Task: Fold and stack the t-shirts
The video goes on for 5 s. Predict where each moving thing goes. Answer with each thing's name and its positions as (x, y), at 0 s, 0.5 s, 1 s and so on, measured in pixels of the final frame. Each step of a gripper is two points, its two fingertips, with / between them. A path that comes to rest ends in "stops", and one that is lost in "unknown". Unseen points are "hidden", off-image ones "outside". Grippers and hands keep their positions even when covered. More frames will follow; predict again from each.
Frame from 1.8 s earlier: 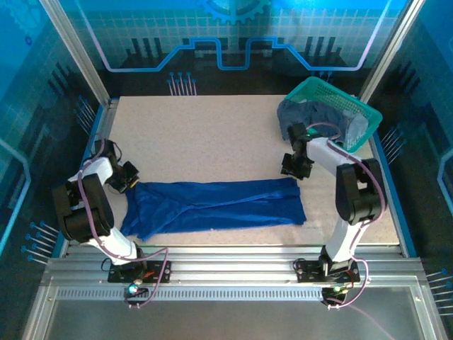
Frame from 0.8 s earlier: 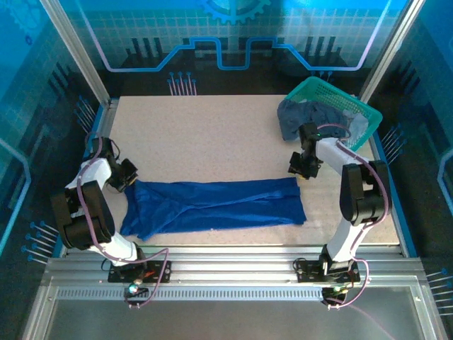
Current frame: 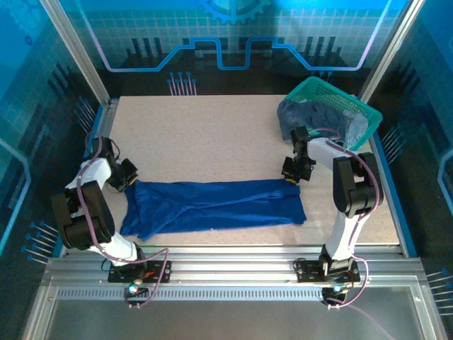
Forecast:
blue printed t-shirt: (210, 206) (210, 205) (210, 205) (212, 203) (214, 198) (216, 194) (217, 191) (220, 185) stops
robot's left gripper: (134, 178)/(134, 178) (134, 177)/(134, 177) (134, 177)/(135, 177) (134, 176)/(134, 176) (131, 173)/(131, 173) (130, 174)/(131, 174) (132, 174)/(132, 173) (131, 170)/(131, 170) (131, 163)/(139, 155) (169, 179)/(177, 172) (175, 179)/(185, 173)
robot's right gripper: (288, 180)/(290, 180) (287, 176)/(291, 178) (287, 177)/(289, 177) (290, 177)/(291, 177) (299, 171)/(299, 171) (303, 167)/(304, 167) (302, 162)/(302, 162) (304, 161)/(304, 161) (300, 154)/(309, 159) (290, 173)/(295, 175) (292, 173)/(296, 175)

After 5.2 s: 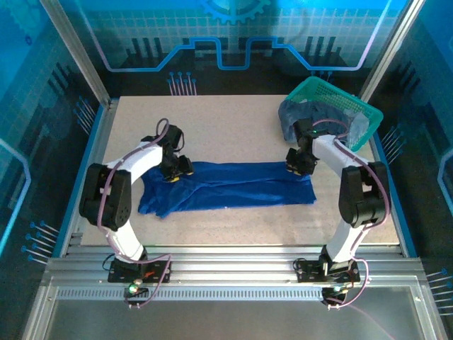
robot's left gripper: (178, 178)/(189, 173) (185, 177)/(185, 177) (196, 189)/(196, 189) (202, 212)/(211, 208) (189, 201)/(197, 196) (186, 212)/(195, 206) (156, 206)/(164, 201) (159, 202)/(161, 200) (158, 201)/(163, 198) (163, 201)/(163, 201) (159, 189)/(159, 188)
robot's right gripper: (291, 170)/(295, 172) (290, 167)/(293, 168) (289, 166)/(292, 167) (288, 167)/(291, 168) (286, 169)/(289, 170) (284, 169)/(287, 170) (277, 166)/(280, 167) (274, 168)/(278, 169) (277, 181)/(281, 182) stops

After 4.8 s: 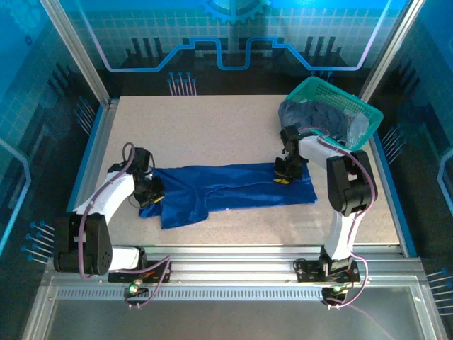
blue printed t-shirt: (220, 189) (223, 188) (223, 187) (225, 186) (227, 183) (229, 163) (222, 164) (223, 164) (223, 165) (223, 169) (230, 172)
robot's left gripper: (160, 197)/(161, 197) (157, 180)/(157, 180) (155, 177)/(155, 177) (147, 176)/(156, 170) (173, 189)/(178, 183) (191, 129)/(196, 122) (195, 123)/(202, 115) (205, 149)/(211, 142) (213, 136)/(218, 128) (211, 127)/(216, 120) (232, 125)/(237, 119)
robot's right gripper: (278, 181)/(281, 182) (278, 181)/(281, 182) (278, 181)/(281, 182) (286, 168)/(290, 170) (293, 175)/(297, 177) (270, 198)/(275, 201) (241, 197)/(247, 202) (262, 177)/(268, 179) (248, 193)/(254, 194) (246, 202)/(252, 204) (250, 203)/(257, 206)

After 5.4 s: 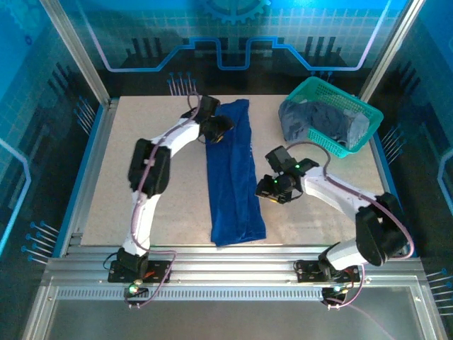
blue printed t-shirt: (232, 173) (232, 173) (232, 173) (232, 173) (232, 172) (230, 157) (229, 147) (229, 146) (229, 146) (229, 157) (229, 170)
robot's left gripper: (222, 136)/(231, 128) (200, 222)/(209, 215) (215, 240)/(222, 236) (219, 237)/(219, 237) (220, 234)/(220, 234) (215, 204)/(216, 204) (211, 157)/(212, 157) (200, 164)/(206, 157) (208, 191)/(214, 183) (214, 180)/(214, 180) (215, 208)/(215, 207)
robot's right gripper: (260, 195)/(270, 198) (263, 226)/(274, 229) (262, 229)/(270, 231) (258, 228)/(266, 231) (257, 231)/(259, 231) (255, 199)/(256, 199) (246, 156)/(247, 156) (251, 157)/(262, 161) (248, 179)/(259, 184) (252, 181)/(252, 182) (258, 206)/(258, 206)

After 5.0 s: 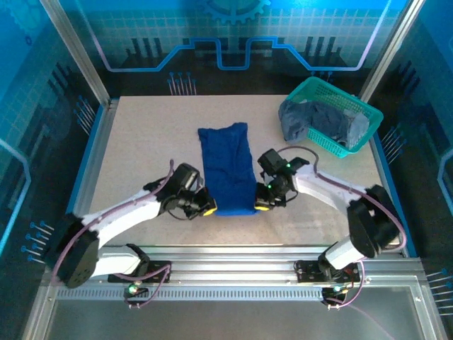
blue printed t-shirt: (229, 170) (228, 176) (226, 183) (226, 178) (226, 177) (228, 175) (227, 175) (223, 172) (199, 155) (174, 140) (150, 124)
robot's left gripper: (215, 208)/(215, 208) (207, 206)/(207, 206) (199, 172)/(199, 172) (196, 160)/(201, 150) (211, 161)/(215, 155) (212, 159)/(220, 149) (229, 204)/(236, 189) (234, 199)/(237, 188) (203, 173)/(203, 170) (155, 147)/(155, 145) (147, 137)/(150, 132)
robot's right gripper: (258, 207)/(259, 207) (259, 203)/(259, 203) (246, 162)/(246, 162) (244, 145)/(256, 150) (234, 162)/(237, 163) (239, 165)/(244, 169) (245, 143)/(253, 149) (256, 149)/(264, 156) (261, 160)/(269, 167) (264, 169)/(272, 175) (261, 172)/(270, 178)

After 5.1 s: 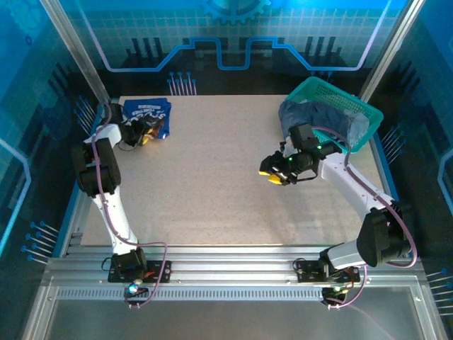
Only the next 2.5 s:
robot's left gripper: (147, 138)/(150, 131) (138, 144)/(147, 123) (110, 169)/(127, 147) (126, 190)/(150, 181) (136, 174)/(160, 168) (139, 164)/(163, 160)
robot's right gripper: (260, 172)/(269, 178) (258, 147)/(270, 156) (294, 146)/(319, 154) (300, 183)/(326, 182) (299, 164)/(323, 164) (296, 161)/(319, 160)

